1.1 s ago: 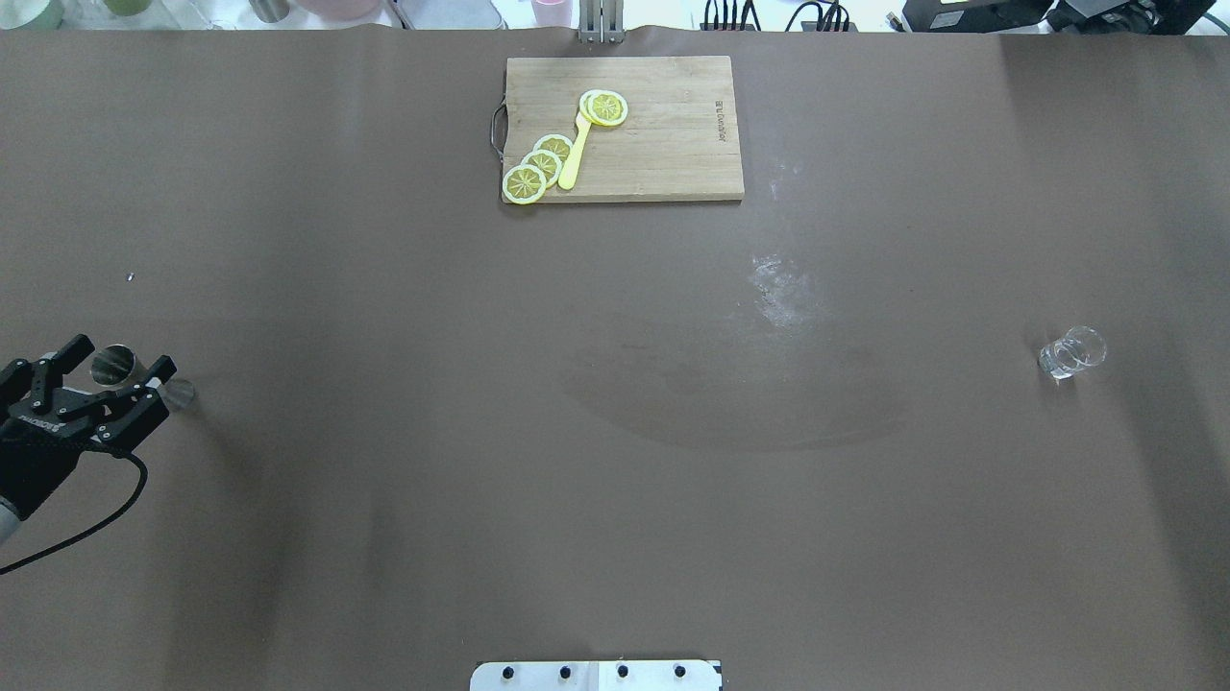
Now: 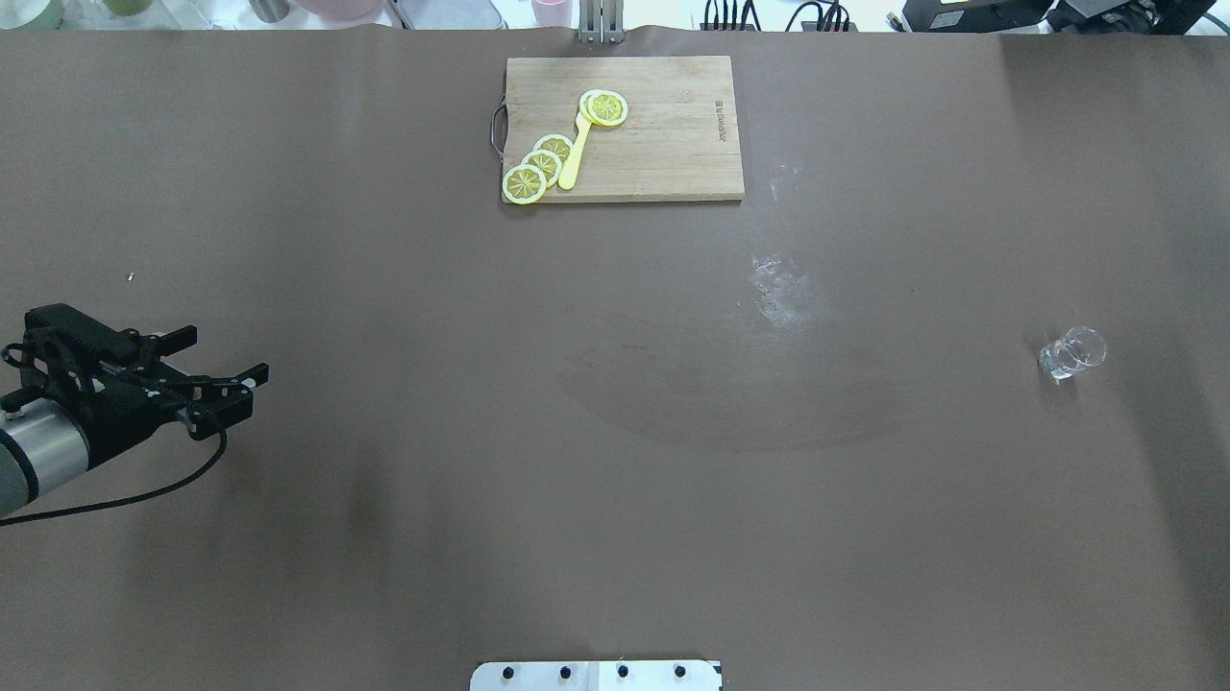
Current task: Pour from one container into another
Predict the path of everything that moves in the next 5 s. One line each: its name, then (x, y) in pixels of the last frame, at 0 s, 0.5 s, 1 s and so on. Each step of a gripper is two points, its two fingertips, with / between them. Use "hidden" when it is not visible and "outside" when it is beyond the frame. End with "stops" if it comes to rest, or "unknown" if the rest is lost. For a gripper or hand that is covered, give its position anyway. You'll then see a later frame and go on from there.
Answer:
robot's left gripper: (214, 329)/(278, 364) (221, 270)/(282, 307) (155, 197)/(217, 232) (36, 120)/(104, 156) outside/(10, 147) outside outside outside outside stops

